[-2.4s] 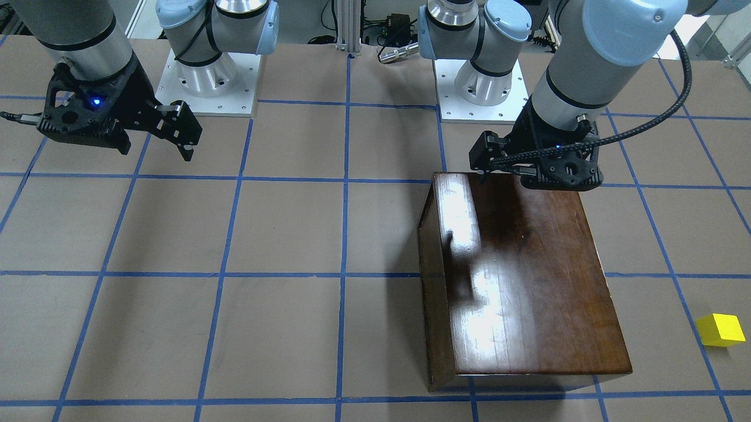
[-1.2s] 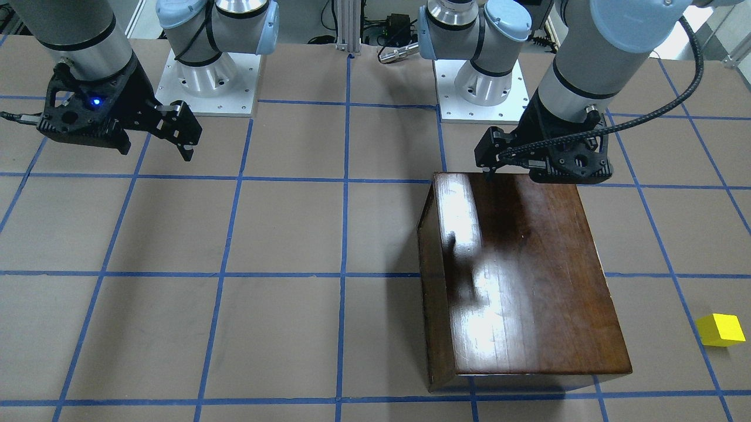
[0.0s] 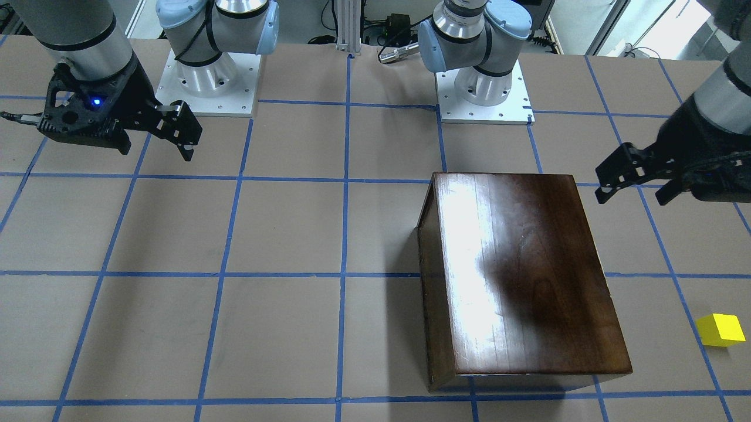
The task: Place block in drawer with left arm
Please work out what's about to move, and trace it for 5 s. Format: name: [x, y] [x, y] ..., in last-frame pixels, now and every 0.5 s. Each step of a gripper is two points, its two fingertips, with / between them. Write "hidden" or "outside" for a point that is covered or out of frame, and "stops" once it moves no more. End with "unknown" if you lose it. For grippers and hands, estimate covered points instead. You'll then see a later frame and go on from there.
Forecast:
wooden drawer with metal handle: hidden hidden hidden hidden hidden hidden hidden [533, 278] [539, 278] [547, 278] [554, 278]
robot's left gripper: [670, 205]/[616, 202] [706, 231]/[659, 221] [681, 265]/[644, 254] [657, 280]/[624, 268] [636, 290]/[605, 278] [626, 297]/[596, 285] [624, 297]/[593, 285] [630, 295]/[598, 284] [643, 297]/[608, 286] [656, 301]/[619, 289] [667, 304]/[628, 290]

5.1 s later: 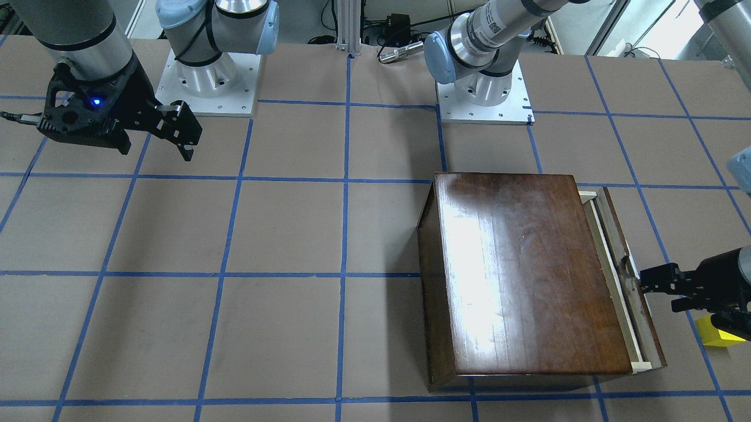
wooden drawer with metal handle: [556, 278] [566, 278] [574, 278] [580, 278] [589, 279] stops
robot's left gripper: [670, 305]/[631, 291] [678, 306]/[638, 291] [690, 306]/[650, 290] [696, 310]/[655, 292] [711, 313]/[669, 295] [714, 311]/[672, 294] [709, 300]/[667, 283] [746, 296]/[700, 280] outside/[737, 301] outside/[727, 312] outside/[714, 322]

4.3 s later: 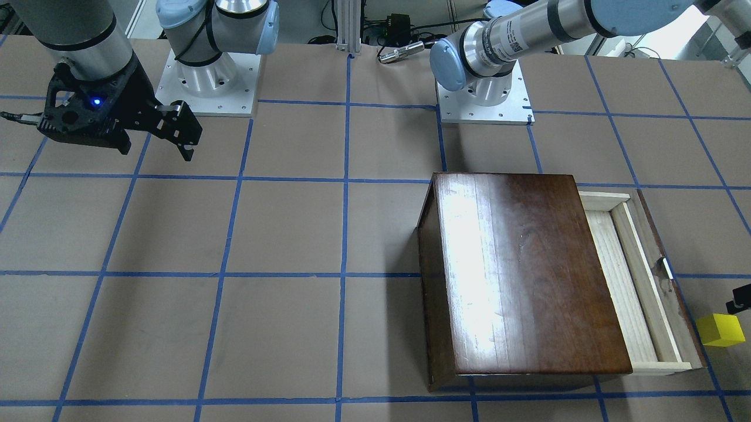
yellow block: [721, 329] [721, 329] [722, 330] [725, 323] [727, 309] [729, 295] [712, 290] [674, 295] [635, 300] [630, 297] [627, 294]
robot's left gripper: outside/[732, 308] outside/[720, 318] [749, 329]/[708, 325] [739, 333]/[715, 331] outside/[743, 320] outside [713, 291]/[682, 289] [661, 299]/[634, 297] [638, 296]/[613, 295] [641, 291]/[604, 289] [662, 272]/[617, 271]

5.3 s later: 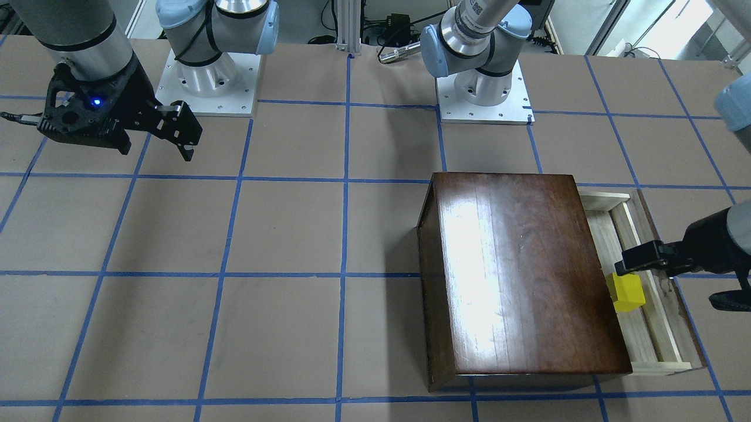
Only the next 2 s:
robot's left gripper: [666, 251]/[618, 253] [618, 217]/[563, 217] [549, 194]/[494, 193] [526, 188]/[473, 187] [530, 183]/[477, 182]

